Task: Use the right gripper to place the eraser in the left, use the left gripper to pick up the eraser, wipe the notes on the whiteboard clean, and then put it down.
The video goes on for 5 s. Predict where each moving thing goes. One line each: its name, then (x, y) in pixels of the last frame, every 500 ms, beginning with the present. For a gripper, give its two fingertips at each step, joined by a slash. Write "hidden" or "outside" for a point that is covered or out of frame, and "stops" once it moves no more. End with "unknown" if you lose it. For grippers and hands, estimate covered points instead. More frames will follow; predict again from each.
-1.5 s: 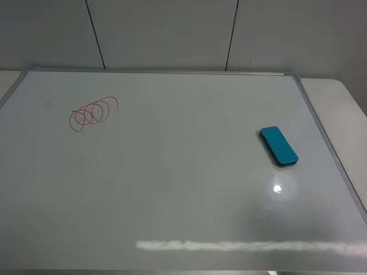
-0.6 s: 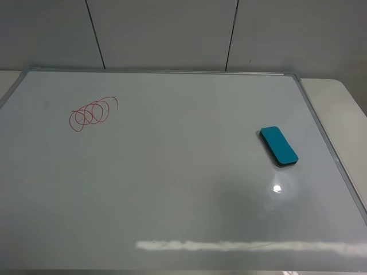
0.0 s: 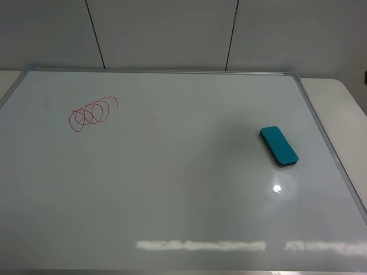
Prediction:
teal whiteboard eraser: (279, 147) (279, 147) (279, 147) (279, 147) (279, 147) (276, 147) (214, 152) (144, 153) (102, 155) (78, 158) (58, 160)
right gripper: outside outside (312, 134)/(317, 136) (305, 134)/(310, 135) (292, 135)/(296, 136) (279, 147)/(283, 149) (217, 151)/(222, 153) (147, 153)/(152, 155) (102, 148)/(108, 149) (73, 138)/(81, 139) (48, 110)/(57, 111)

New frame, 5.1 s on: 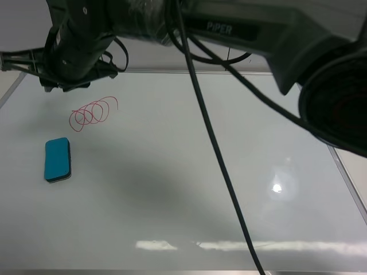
right gripper: (46, 91)/(56, 91) (111, 65)/(120, 65) (175, 40)/(183, 40) (256, 36)/(267, 36) (327, 41)/(341, 43) outside outside outside outside outside outside

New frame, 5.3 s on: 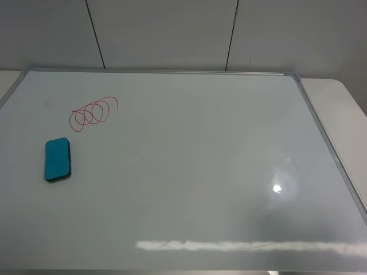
left gripper: outside outside outside outside outside (0, 122)/(26, 115) (0, 138)/(48, 133) (15, 146)/(63, 141) (27, 162)/(73, 156) (34, 170)/(79, 162) (37, 167)/(80, 158)

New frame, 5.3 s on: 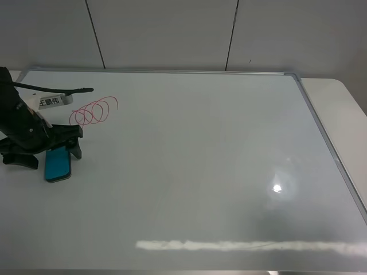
teal whiteboard eraser: (58, 160) (57, 160) (51, 127) (52, 112) (60, 112) (80, 118) (121, 127) (92, 117) (54, 112) (82, 102) (135, 104)
left gripper: (37, 167)/(80, 158) (44, 166)/(72, 160) (39, 132)/(63, 129) (41, 115)/(63, 114) (50, 114)/(70, 115) (70, 119)/(90, 121) (110, 126)/(130, 130) (82, 118)/(101, 120) (43, 115)/(64, 113) (72, 104)/(91, 105) (126, 103)/(143, 107)

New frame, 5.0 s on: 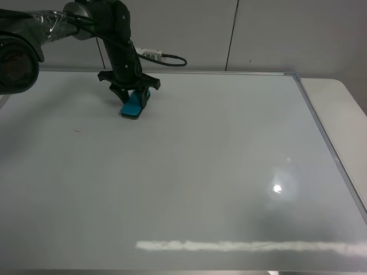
teal whiteboard eraser: (135, 104) (140, 106) (108, 113) (64, 125) (56, 130) (71, 123) (86, 115) (66, 129) (64, 135) (61, 143) (50, 157)
left gripper: (126, 103)/(143, 107) (131, 105)/(148, 109) (98, 114)/(118, 115) (53, 130)/(75, 127) (44, 136)/(67, 132) (58, 126)/(82, 126) (72, 117)/(98, 120) (52, 133)/(80, 133) (51, 138)/(80, 136) (48, 133)/(83, 130) (38, 116)/(85, 113)

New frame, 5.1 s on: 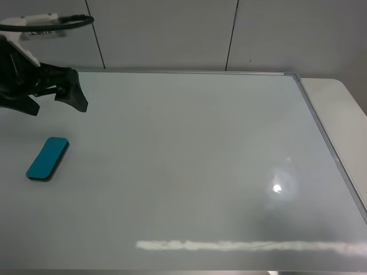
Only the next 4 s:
left gripper: (37, 113)/(85, 111) (0, 110)/(36, 102) outside outside outside outside outside outside outside

